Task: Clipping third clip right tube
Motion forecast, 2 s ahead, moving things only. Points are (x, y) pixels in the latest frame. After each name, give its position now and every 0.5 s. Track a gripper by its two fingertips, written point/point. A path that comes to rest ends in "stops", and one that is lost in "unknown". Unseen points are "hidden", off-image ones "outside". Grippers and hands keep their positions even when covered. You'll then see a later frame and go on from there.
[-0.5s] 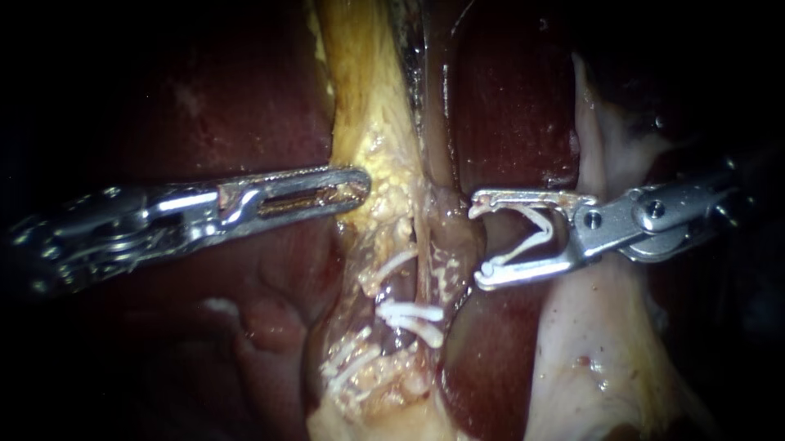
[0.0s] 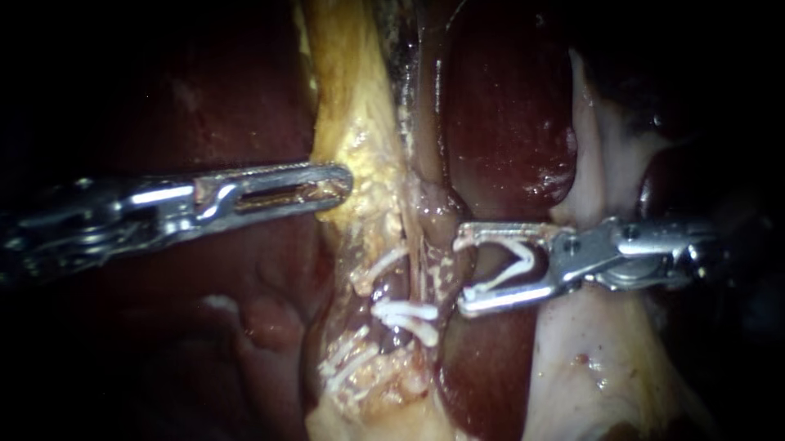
white surgical clip: (497, 265) (444, 281) (400, 291) (389, 278) (378, 265)
yellowish gallbladder: (365, 129) (351, 129) (340, 129) stops
left gripper: (348, 178)/(351, 191) (316, 176)/(317, 190) (289, 174)/(291, 188) stops
right gripper: (457, 232)/(462, 307) (413, 251)/(410, 319) (374, 265)/(366, 323) (360, 261)/(355, 299) (345, 257)/(344, 275)

